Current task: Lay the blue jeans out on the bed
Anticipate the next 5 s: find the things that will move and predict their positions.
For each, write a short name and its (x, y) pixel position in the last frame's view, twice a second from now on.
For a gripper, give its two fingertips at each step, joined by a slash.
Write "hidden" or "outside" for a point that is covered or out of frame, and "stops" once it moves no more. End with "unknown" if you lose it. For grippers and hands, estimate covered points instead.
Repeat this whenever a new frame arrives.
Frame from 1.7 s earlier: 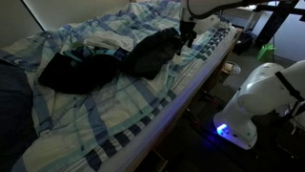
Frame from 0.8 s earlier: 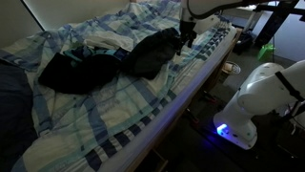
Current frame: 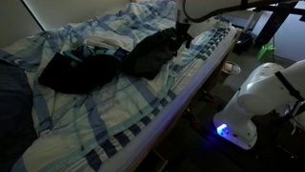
gripper: (186, 48)/(175, 55) (180, 48)/(168, 56) (171, 48)/(156, 54) (161, 47)/(146, 49) (157, 45)/(142, 45) (156, 46)/(141, 45) (151, 50)/(138, 48) (145, 50)/(133, 47) (143, 49)/(132, 45) (140, 49)/(133, 47) (137, 48)/(136, 48)

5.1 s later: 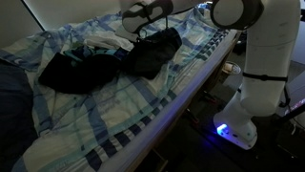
gripper: (137, 48)/(136, 47) (139, 39)/(139, 39) (148, 31)/(148, 31) (149, 37)/(143, 35) (145, 42)/(133, 38) (143, 46)/(132, 42) (145, 48)/(134, 44) (146, 50)/(139, 47) (144, 50)/(142, 50) (143, 49)/(142, 49) (146, 44)/(145, 44)

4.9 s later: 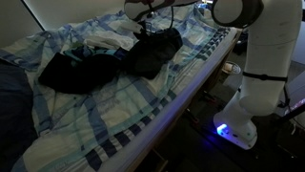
dark blue jeans: (152, 54) (155, 54) (157, 53) (160, 53) (161, 54) (161, 54) (162, 55) (165, 56) (167, 57) stops
gripper: (144, 45)/(143, 45) (152, 42)/(151, 41) (162, 43)/(161, 43) (171, 46)/(170, 46) (176, 47)/(176, 47) (176, 47)/(176, 47) (182, 49)/(181, 49) (193, 55)/(192, 55) (198, 62)/(197, 62) (201, 64)/(199, 64) (206, 60)/(195, 61)

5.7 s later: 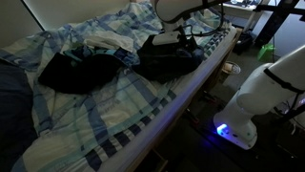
gripper: (193, 57)/(179, 57) (172, 67)/(162, 66) (156, 65)/(148, 61) (150, 59)/(142, 53) (152, 56)/(146, 50) (156, 57)/(150, 50) (156, 62)/(151, 56) (155, 63)/(153, 61) (154, 61)/(153, 60) (152, 64)/(152, 64) (152, 67)/(152, 67)

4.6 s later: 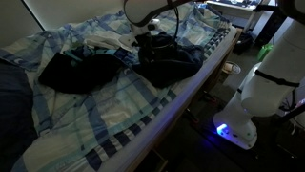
dark blue jeans: (168, 60) (167, 61) (167, 63) (168, 65) stops
gripper: (152, 65)/(152, 65) (153, 68)/(152, 68) (155, 76)/(154, 76) (158, 82)/(157, 82) (160, 82)/(158, 82) (165, 79)/(154, 78) (162, 68)/(147, 66) (159, 57)/(144, 58) (155, 56)/(140, 59) stops

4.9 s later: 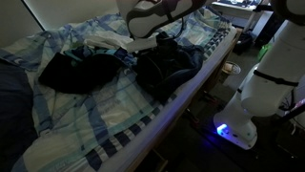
dark blue jeans: (167, 67) (167, 67) (167, 67) (167, 67) (167, 67) (166, 68) (164, 68) (162, 70) (161, 72) (160, 75) (160, 75)
gripper: (156, 57)/(141, 61) (156, 57)/(142, 61) (156, 60)/(143, 64) (154, 65)/(144, 68) (148, 64)/(147, 65) (139, 67)/(138, 68) (133, 76)/(132, 77) (129, 86)/(128, 86) (127, 93)/(126, 93) stops

